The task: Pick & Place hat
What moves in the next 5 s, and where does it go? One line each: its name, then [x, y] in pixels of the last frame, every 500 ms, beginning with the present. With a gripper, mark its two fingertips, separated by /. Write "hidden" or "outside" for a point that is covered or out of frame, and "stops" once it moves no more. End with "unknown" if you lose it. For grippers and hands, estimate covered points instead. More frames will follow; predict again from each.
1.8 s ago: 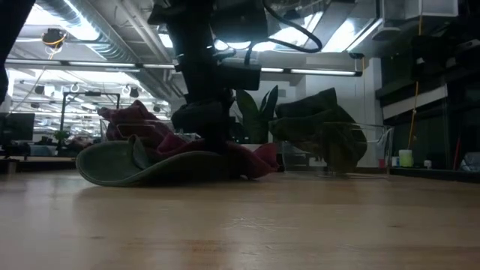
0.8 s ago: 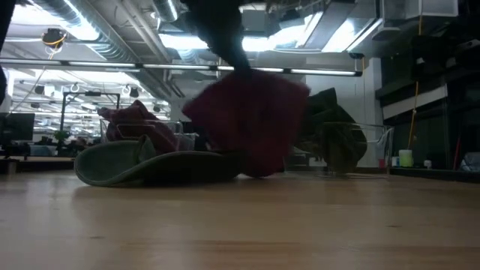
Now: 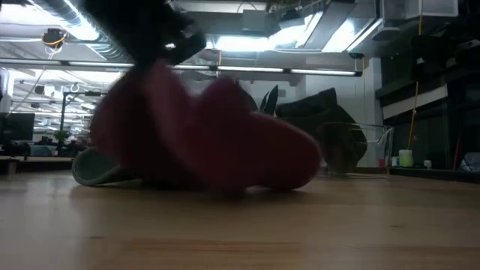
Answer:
red baseball cap: [201, 135] [135, 152] [125, 156] [115, 159] [113, 160] [113, 160] [107, 159] [100, 157] [99, 154] [107, 150] [108, 153]
robot's left gripper: [157, 75]/[157, 75] [27, 122]/[17, 112] outside outside outside [55, 114]/[53, 87] outside outside outside outside outside

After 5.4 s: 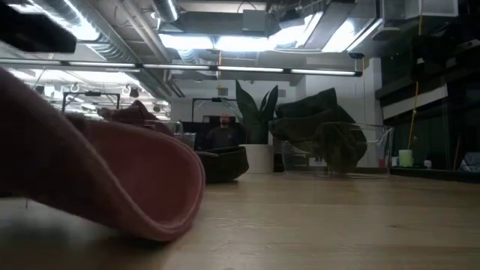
red baseball cap: [90, 161] [83, 131] [99, 98] [148, 76] [177, 78] [182, 70] [165, 73] [170, 93] [166, 107] [150, 110] [137, 113]
robot's left gripper: outside outside [58, 26]/[57, 25] [133, 36]/[133, 36] [158, 53]/[158, 53] [168, 47]/[168, 47] [154, 49]/[154, 49] [157, 70]/[157, 71] [159, 88]/[159, 88] [123, 92]/[122, 93] [116, 97]/[114, 103]

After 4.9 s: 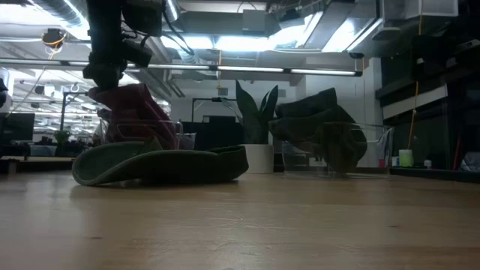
green baseball cap: [159, 164] [159, 164] [159, 164] [159, 164] [159, 164] [159, 164] [159, 164] [163, 170] [173, 169] stops
robot's left gripper: [113, 98]/[111, 102] [132, 79]/[131, 87] [153, 72]/[150, 75] [164, 95]/[159, 86] [175, 91]/[167, 77] [174, 97]/[160, 94] [161, 152]/[133, 160] [244, 149]/[239, 152] [268, 87]/[268, 92] [214, 126]/[184, 131] [186, 167]/[150, 171]

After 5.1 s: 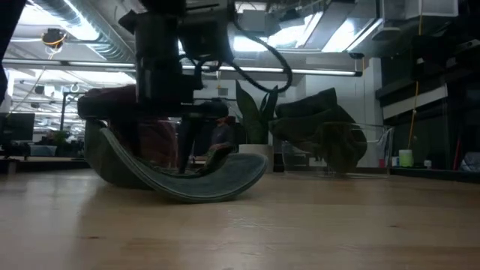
green baseball cap: [172, 169] [186, 171] [189, 167] [209, 161] [229, 107] [244, 46] [257, 29] [269, 24] [307, 49] [327, 74] [326, 92]
robot's left gripper: [181, 172]/[144, 176] [182, 187]/[148, 193] [169, 192]/[159, 194] [188, 184]/[187, 184] [217, 115]/[217, 115] [231, 52]/[231, 52] [248, 34]/[248, 34] [258, 30]/[258, 30] [290, 50]/[290, 50] [307, 75]/[307, 75] [309, 82]/[309, 82]

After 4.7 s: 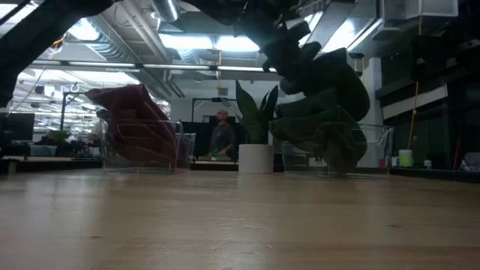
green baseball cap: [330, 84] [324, 97] [317, 110] [313, 118] stops
robot's left gripper: [308, 81]/[308, 81] [309, 87]/[310, 87] [299, 113]/[299, 113] [291, 125]/[291, 125] [292, 127]/[293, 128] [287, 131]/[289, 132] [296, 105]/[302, 107] [307, 56]/[314, 53] [282, 12]/[283, 5] [175, 50]/[167, 42] [120, 44]/[99, 29]

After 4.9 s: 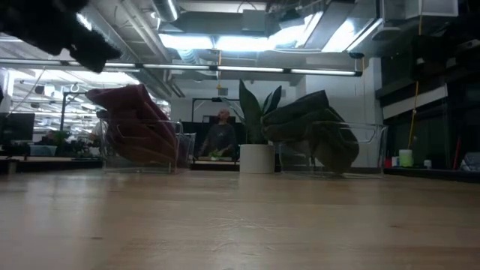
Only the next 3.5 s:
robot's left gripper: [119, 58]/[99, 44] [113, 40]/[91, 29] [119, 55]/[103, 48] stops

